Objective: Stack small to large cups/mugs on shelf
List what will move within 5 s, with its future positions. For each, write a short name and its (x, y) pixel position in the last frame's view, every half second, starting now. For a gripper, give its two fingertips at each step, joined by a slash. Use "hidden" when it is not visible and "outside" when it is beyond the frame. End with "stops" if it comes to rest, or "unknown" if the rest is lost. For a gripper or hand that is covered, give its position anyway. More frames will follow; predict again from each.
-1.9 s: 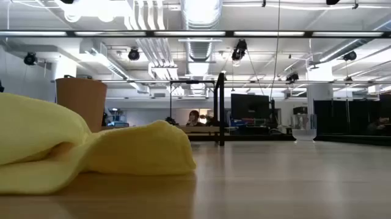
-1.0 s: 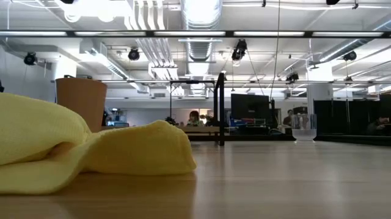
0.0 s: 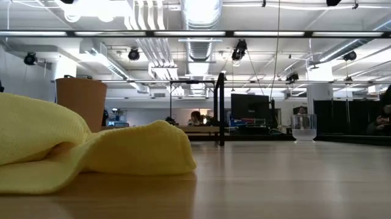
robot's right gripper: outside outside outside outside outside (303, 19)/(305, 22) (307, 41)/(310, 43) (301, 70)/(305, 71) (300, 93)/(303, 92) (301, 109)/(304, 108) (298, 113)/(300, 112)

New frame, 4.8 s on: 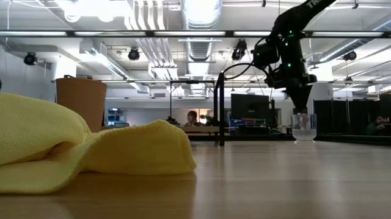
clear plastic cup: (304, 128) (304, 128) (304, 128) (304, 128) (303, 127) (293, 110) (276, 82) (250, 53) (221, 42) (206, 48) (197, 56)
robot's right gripper: (300, 111)/(302, 110) (298, 116)/(300, 115) (296, 117)/(298, 116) (297, 120)/(299, 119) (295, 119)/(295, 119) (293, 115)/(293, 115) (274, 81)/(274, 81) (246, 36)/(246, 36) (225, 32)/(225, 32) (200, 30)/(200, 30) (196, 44)/(196, 44)

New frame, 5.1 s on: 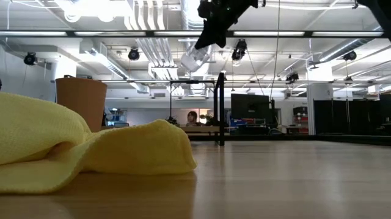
clear plastic cup: (195, 58) (198, 75) (200, 93) (200, 105) (201, 108) (202, 109) stops
robot's right gripper: (196, 48)/(196, 48) (194, 72)/(194, 72) (200, 88)/(200, 88) (199, 95)/(199, 95) (201, 97)/(201, 97) (201, 98)/(201, 98) (203, 102)/(203, 102) (200, 101)/(200, 101) (198, 99)/(199, 100) (201, 64)/(202, 66) (228, 30)/(229, 32)

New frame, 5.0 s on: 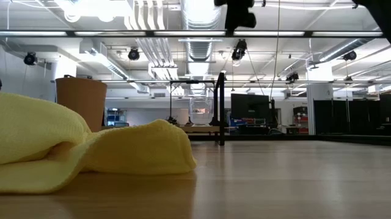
robot's right gripper: (228, 30)/(229, 32) outside outside outside outside outside outside outside outside outside outside

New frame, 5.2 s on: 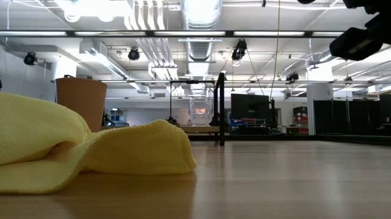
light blue mug: hidden hidden hidden hidden (390, 91) (320, 87) (234, 81) (180, 84) (177, 100) (174, 116) (171, 122)
robot's right gripper: outside outside outside outside outside (307, 75)/(307, 75) (230, 72)/(230, 73) (204, 83)/(204, 83) (190, 104)/(190, 105) (190, 109)/(191, 109) (181, 107)/(185, 108)

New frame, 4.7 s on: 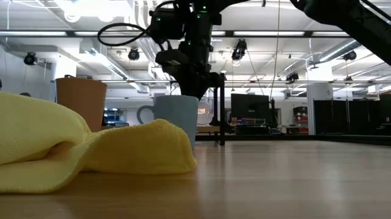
light blue mug: (172, 122) (170, 122) (169, 122) (169, 122) (169, 122) (169, 122) (169, 122) (168, 121) (165, 119) (169, 107) (171, 96)
robot's left gripper: outside outside outside (152, 27)/(155, 20) (157, 68)/(164, 63) (150, 86)/(159, 83) (148, 99)/(157, 96) (149, 103)/(155, 102) (153, 103)/(153, 103) (160, 87)/(160, 87) (161, 79)/(161, 79)
robot's right gripper: (189, 108)/(192, 109) (175, 96)/(179, 97) (186, 49)/(189, 52) outside/(217, 3) outside outside stops

